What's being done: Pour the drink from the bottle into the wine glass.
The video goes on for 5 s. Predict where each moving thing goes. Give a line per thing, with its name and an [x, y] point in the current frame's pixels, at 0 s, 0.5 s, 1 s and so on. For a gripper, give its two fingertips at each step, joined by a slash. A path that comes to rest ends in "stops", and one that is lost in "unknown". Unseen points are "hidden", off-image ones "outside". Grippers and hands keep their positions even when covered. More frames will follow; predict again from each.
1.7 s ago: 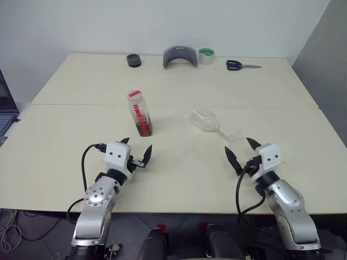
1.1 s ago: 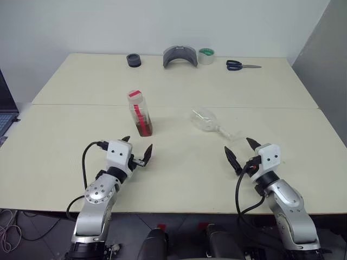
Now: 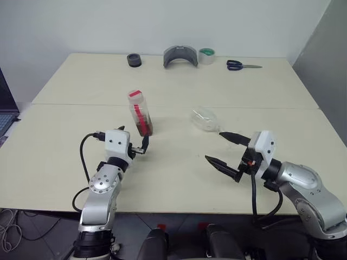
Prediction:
clear drink bottle with red tape: [140, 115] [140, 115] [140, 115] [140, 115] [140, 115] [144, 116] [154, 118] [171, 121] [195, 131] [201, 135] [203, 137]
bottle cap with red stripe: [135, 96] [135, 96] [135, 96] [135, 96] [136, 96] [141, 97] [150, 100] [168, 102] [195, 112] [202, 117] [204, 119]
left gripper: [124, 126]/[147, 133] [126, 117]/[149, 123] [127, 108]/[151, 112] [128, 101]/[152, 103] [130, 102]/[151, 103] [138, 103]/[153, 105] [149, 105]/[164, 108] [173, 107]/[183, 114] [201, 121]/[206, 130] [208, 126]/[212, 137] [210, 128]/[214, 139]
right gripper: [205, 155]/[219, 133] [203, 156]/[215, 132] [202, 156]/[212, 131] [201, 156]/[210, 130] [203, 154]/[212, 130] [203, 152]/[213, 128] [202, 149]/[212, 125] [201, 143]/[214, 119] [199, 128]/[218, 108] [197, 124]/[213, 107] [194, 123]/[205, 110]

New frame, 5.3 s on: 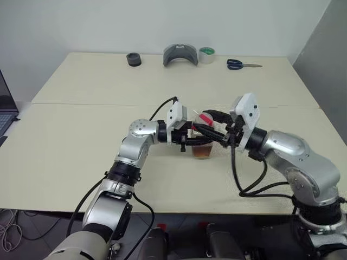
right gripper: [193, 124]/[203, 111] [200, 131]/[207, 109] [190, 122]/[209, 106] [188, 120]/[208, 106] [193, 123]/[207, 107] [198, 129]/[207, 109] [189, 123]/[212, 105] [190, 118]/[207, 106] [189, 124]/[198, 111] [194, 132]/[207, 109] [191, 123]/[213, 101]

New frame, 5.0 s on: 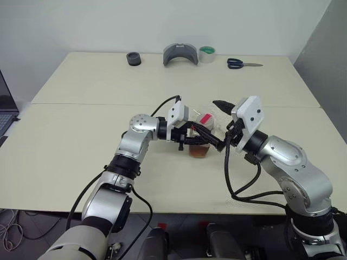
bottle cap with red stripe: [205, 120] [205, 120] [204, 121] [204, 121] [204, 121] [204, 121] [204, 121] [204, 121] [204, 121] [223, 156] [256, 230]
right gripper: [191, 123]/[213, 101] [197, 123]/[218, 104] [192, 128]/[211, 105] [195, 128]/[215, 106] [197, 127]/[218, 108] [198, 126]/[219, 107] [194, 123]/[215, 103] [194, 123]/[216, 104] [197, 123]/[218, 105] [199, 123]/[221, 105] [199, 126]/[220, 108]

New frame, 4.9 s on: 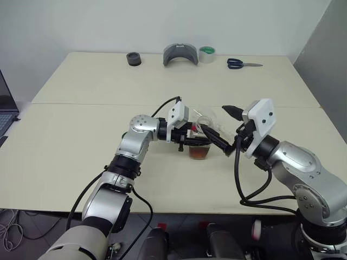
clear drink bottle with red tape: [201, 138] [197, 136] [192, 134] [159, 118] [134, 108] [121, 105] [117, 105] [118, 105] [119, 104] stops
left gripper: [210, 130]/[213, 141] [205, 128]/[209, 139] [201, 126]/[205, 136] [161, 108]/[171, 115] [131, 97]/[143, 100] [112, 96]/[130, 98] [107, 102]/[129, 104] [108, 111]/[131, 115] [120, 121]/[141, 127] [146, 126]/[163, 139] [163, 123]/[178, 138]
right gripper: [200, 124]/[222, 107] [196, 136]/[215, 114] [194, 142]/[209, 119] [173, 143]/[188, 120] [155, 144]/[168, 121] [145, 144]/[159, 120] [143, 143]/[157, 119] [153, 144]/[166, 121] [171, 143]/[187, 122] [188, 138]/[208, 120] [201, 139]/[219, 117]

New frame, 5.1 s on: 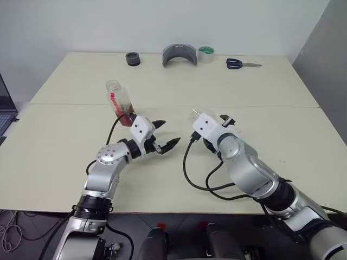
clear drink bottle with red tape: [121, 104] [120, 104] [120, 104] [120, 104] [120, 104] [120, 105] [113, 106] stops
clear wine glass: [211, 124] [211, 124] [213, 121] [216, 118] [217, 116] [220, 116] [198, 95] [196, 103] [200, 109] [193, 110] [186, 110]
left gripper: [166, 121]/[181, 138] [175, 124]/[189, 141] [176, 128]/[189, 144] [176, 131]/[188, 148] [176, 136]/[187, 153] [176, 140]/[185, 157] [175, 133]/[184, 151] [168, 133]/[178, 149] [162, 134]/[172, 151] [151, 127]/[165, 143] [143, 119]/[160, 135]
right gripper: [204, 140]/[221, 116] [209, 142]/[224, 120] [218, 132]/[224, 125] [221, 129]/[225, 126] [219, 128]/[224, 126] [220, 128]/[224, 127] [198, 107]/[203, 106] [194, 114]/[199, 112] [194, 120]/[200, 118] [187, 119]/[193, 118] [180, 119]/[187, 119]

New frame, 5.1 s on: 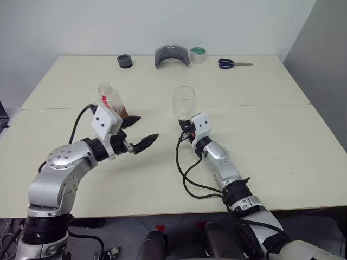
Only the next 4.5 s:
clear drink bottle with red tape: [113, 106] [115, 106] [118, 105] [119, 105] [121, 104] [121, 104] [121, 104] [127, 103] [145, 93] [169, 79]
clear wine glass: [184, 110] [185, 110] [188, 110] [189, 110] [191, 110] stops
left gripper: [142, 117]/[159, 134] [138, 119]/[156, 135] [143, 120]/[160, 136] [118, 131]/[138, 140] [109, 119]/[130, 127] [112, 108]/[132, 118] [113, 103]/[133, 112] [120, 102]/[135, 107] [139, 90]/[151, 97] [164, 70]/[173, 83]
right gripper: [178, 119]/[185, 119] [180, 124]/[193, 120] [187, 135]/[204, 126] [192, 152]/[208, 134] [184, 161]/[198, 138] [182, 160]/[195, 136] [181, 159]/[194, 134] [184, 156]/[197, 130] [199, 144]/[214, 121] [219, 127]/[237, 107]

